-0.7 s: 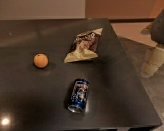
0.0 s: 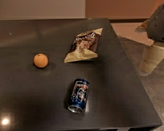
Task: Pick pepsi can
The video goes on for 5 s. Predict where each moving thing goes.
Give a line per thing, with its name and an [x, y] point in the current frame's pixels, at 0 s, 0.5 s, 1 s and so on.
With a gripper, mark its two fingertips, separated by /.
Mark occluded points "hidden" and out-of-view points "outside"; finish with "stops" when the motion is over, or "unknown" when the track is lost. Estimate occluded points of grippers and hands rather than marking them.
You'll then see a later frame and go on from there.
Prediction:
robot gripper: [135, 30]/[142, 75] [117, 32]/[130, 76] [101, 36]/[120, 79] [88, 42]/[112, 84] [77, 48]/[106, 88] [67, 56]/[101, 92] [60, 65]/[99, 95] [55, 73]/[99, 97] [55, 79]/[101, 98] [58, 86]/[98, 100] [68, 94]/[88, 100]

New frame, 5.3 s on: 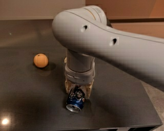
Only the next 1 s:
blue pepsi can: [77, 95] [75, 86] [71, 72]
robot gripper: [68, 93]/[87, 99] [66, 84]/[85, 92] [63, 70]/[82, 79]

